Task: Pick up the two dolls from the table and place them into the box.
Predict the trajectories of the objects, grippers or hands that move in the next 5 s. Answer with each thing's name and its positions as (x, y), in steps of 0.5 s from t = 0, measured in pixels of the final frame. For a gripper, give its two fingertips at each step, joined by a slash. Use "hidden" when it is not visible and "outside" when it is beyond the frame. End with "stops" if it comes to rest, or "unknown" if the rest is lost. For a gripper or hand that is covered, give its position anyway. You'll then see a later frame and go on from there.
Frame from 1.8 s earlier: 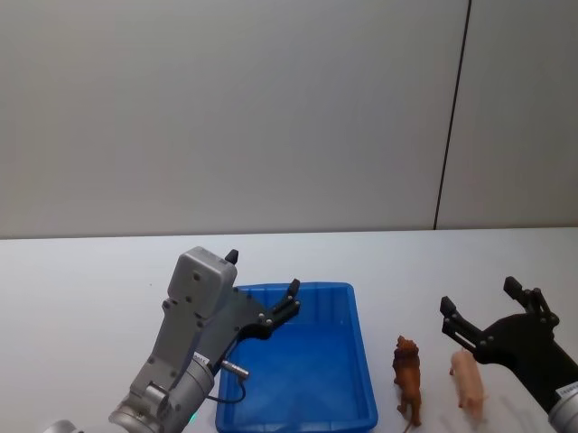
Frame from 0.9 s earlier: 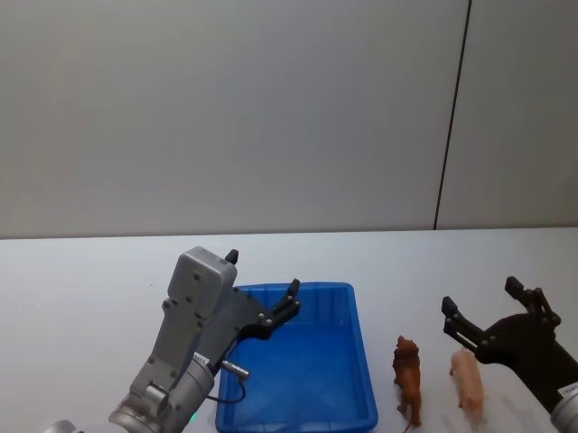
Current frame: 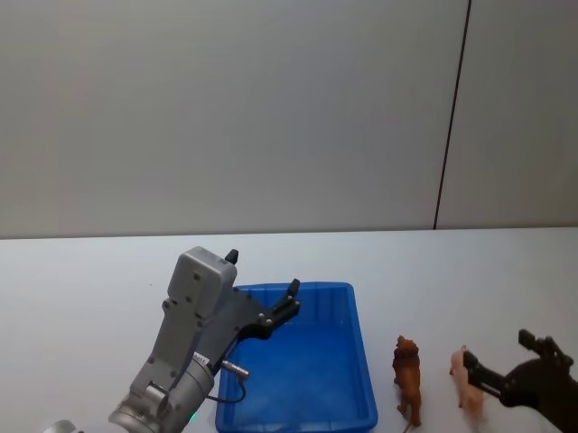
pink toy pig: (468, 383) (468, 383) (468, 383) (458, 364) (442, 331) (426, 298) (369, 321) (298, 371) (283, 378) (268, 385) (265, 386)
robot's right gripper: (466, 357)/(518, 335) (454, 390)/(502, 368) (443, 399)/(488, 380) (451, 389)/(475, 380) (458, 360)/(476, 354) (435, 309)/(453, 300) (371, 296)/(388, 286) (320, 321)/(351, 301) (340, 321)/(385, 293) (382, 335)/(428, 311) (393, 357)/(437, 336)

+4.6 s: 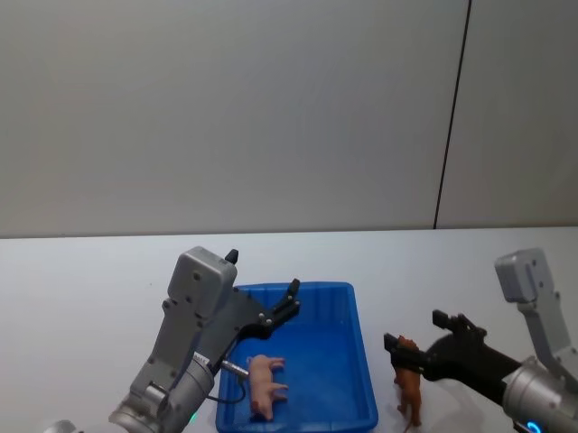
brown toy lion: (407, 379) (408, 376) (409, 373) (410, 370) (401, 329) (360, 309) (314, 355) (295, 373) stops
robot's left gripper: (235, 254)/(292, 283) (235, 254)/(292, 283) (235, 254)/(292, 283) (235, 254)/(292, 283) (235, 254)/(292, 283) (235, 254)/(292, 283) (235, 254)/(292, 283) (235, 254)/(292, 283) (234, 254)/(291, 283) (197, 272)/(256, 301) (139, 320)/(200, 347)
robot's right gripper: (386, 339)/(432, 316) (392, 359)/(436, 340) (388, 364)/(419, 352) (391, 352)/(410, 345) (380, 310)/(400, 301) (339, 291)/(358, 281) (312, 305)/(349, 288) (344, 301)/(387, 282) (384, 311)/(427, 291) (396, 314)/(439, 295) (400, 316)/(443, 296)

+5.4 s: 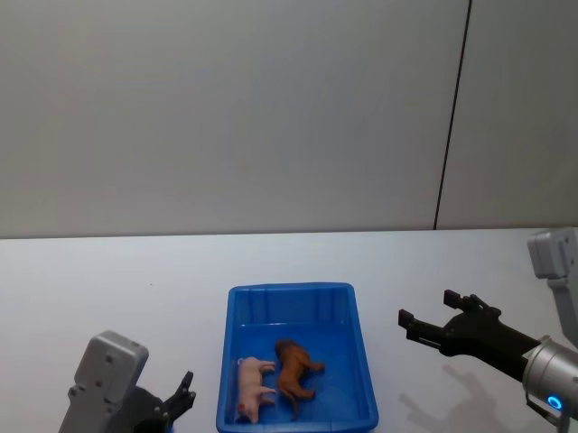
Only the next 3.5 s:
blue rubber duck: (154, 419) (154, 419) (154, 419) (154, 419) (162, 374) (183, 344) (259, 366) (335, 388)
robot's left gripper: (125, 349)/(185, 375) (125, 383)/(183, 405) (126, 400)/(183, 419) (139, 405)/(178, 418) (142, 383)/(169, 394) (176, 315)/(198, 326) (242, 271)/(275, 292) (286, 248)/(336, 285)

